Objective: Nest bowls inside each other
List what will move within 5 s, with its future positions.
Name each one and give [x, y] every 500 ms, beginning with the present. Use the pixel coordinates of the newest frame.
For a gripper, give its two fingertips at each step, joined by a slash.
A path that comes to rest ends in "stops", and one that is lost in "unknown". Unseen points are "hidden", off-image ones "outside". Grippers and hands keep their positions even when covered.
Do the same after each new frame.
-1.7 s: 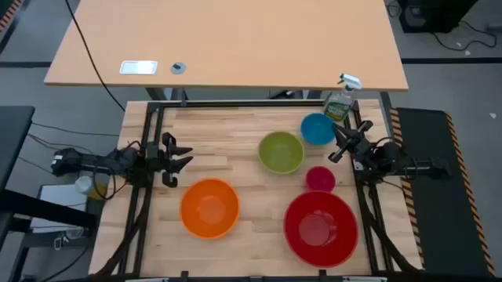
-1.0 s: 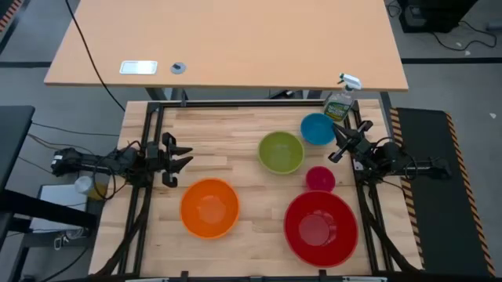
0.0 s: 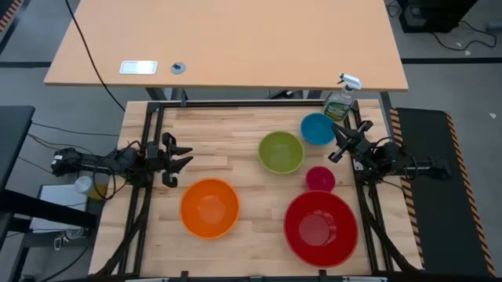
robot's left gripper: [192, 151]/[193, 158] [192, 151]/[193, 158] [190, 148]/[189, 155] [180, 175]/[174, 183] [192, 159]/[191, 167] [194, 154]/[194, 164] [193, 152]/[193, 162] [194, 149]/[194, 159] [202, 150]/[203, 161] stops
robot's right gripper: [332, 124]/[333, 123] [332, 124]/[333, 123] [332, 124]/[333, 123] [339, 157]/[339, 156] [338, 149]/[338, 148] [268, 152]/[269, 151] [230, 188]/[230, 187] [230, 192]/[231, 189] [236, 187]/[241, 180] [232, 193]/[236, 186] [228, 195]/[233, 188]

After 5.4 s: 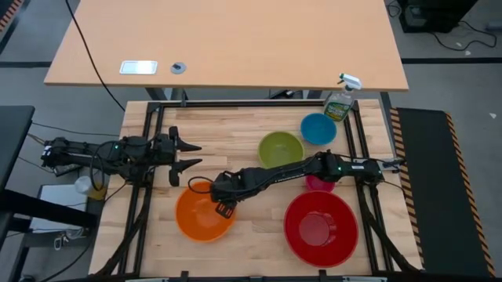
orange bowl: [206, 211] [216, 221] [227, 216] [278, 238] [311, 218] [312, 221] [313, 225] stops
robot's left gripper: [201, 149]/[202, 160] [200, 149]/[201, 159] [190, 146]/[190, 157] [190, 147]/[190, 158] stops
robot's right gripper: [228, 198]/[232, 192] [229, 196]/[229, 196] [239, 188]/[239, 187] [283, 200]/[283, 200] [323, 190]/[323, 189] [324, 201]/[325, 200] [323, 192]/[330, 187] [307, 159]/[316, 156] [302, 153]/[313, 151] [298, 154]/[304, 153] [293, 151]/[293, 151]

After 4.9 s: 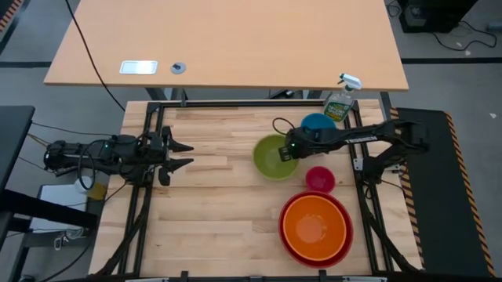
green bowl: [275, 157] [282, 167] [302, 201] [314, 222] [315, 224] stops
robot's right gripper: [292, 152]/[292, 152] [290, 154]/[290, 154] [315, 195]/[316, 195] [323, 205]/[323, 204] [322, 210]/[326, 205] [325, 190]/[334, 184] [311, 157]/[319, 149] [310, 185]/[315, 176] [326, 199]/[335, 187] [334, 203]/[344, 190] [332, 203]/[341, 190]

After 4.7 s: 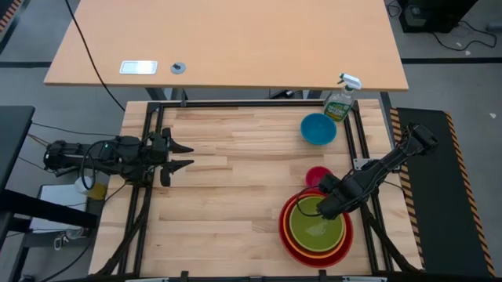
blue bowl: [318, 128] [318, 128] [318, 128] [318, 128] [318, 128] [319, 132] [319, 157] [317, 201] [319, 226] [320, 230] [317, 230]
robot's right gripper: [333, 201]/[343, 190] [329, 200]/[338, 188] [312, 167]/[321, 158] [312, 151]/[320, 140] [312, 146]/[318, 135] [315, 146]/[315, 146] [309, 171]/[309, 170] [313, 223]/[313, 223] [310, 238]/[311, 236] [308, 248]/[314, 239] [301, 243]/[306, 234]

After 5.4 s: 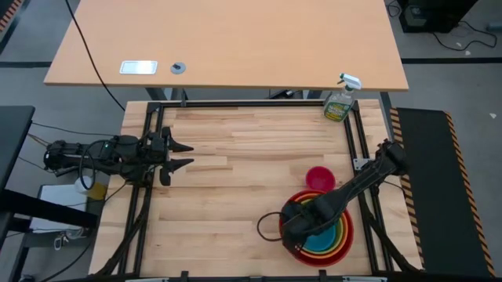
small pink bowl: [320, 179] [320, 179] [320, 179] [320, 179] [320, 180] [319, 181] [318, 182] [318, 182] [314, 179] [303, 171] [299, 169]
robot's right gripper: [296, 238]/[301, 231] [309, 213]/[315, 206] [321, 177]/[327, 170] [330, 167]/[341, 159] [327, 164]/[336, 155] [323, 165]/[329, 153] [298, 159]/[303, 148] [330, 182]/[339, 173] [330, 186]/[338, 179] [310, 175]/[316, 167] [304, 164]/[310, 156]

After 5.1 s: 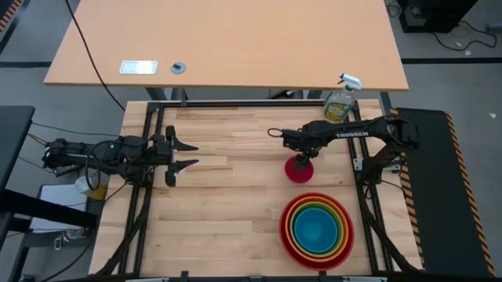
small pink bowl: [299, 169] [294, 175] [289, 181] [292, 196] [310, 226] [311, 229] stops
robot's left gripper: [198, 149]/[198, 160] [198, 149]/[198, 160] [198, 149]/[198, 160] [198, 150]/[198, 161] [198, 150]/[198, 161] [198, 150]/[198, 160] [198, 150]/[198, 160] [197, 148]/[198, 159] [192, 149]/[191, 161] [186, 140]/[186, 151] [182, 140]/[183, 150]
robot's right gripper: [304, 161]/[311, 153] [304, 161]/[308, 156] [299, 156]/[300, 155] [290, 188]/[290, 188] [312, 212]/[313, 211] [313, 218]/[314, 216] [319, 219]/[323, 212] [312, 202]/[316, 195] [300, 173]/[302, 167] [315, 155]/[316, 151] [320, 152]/[321, 148]

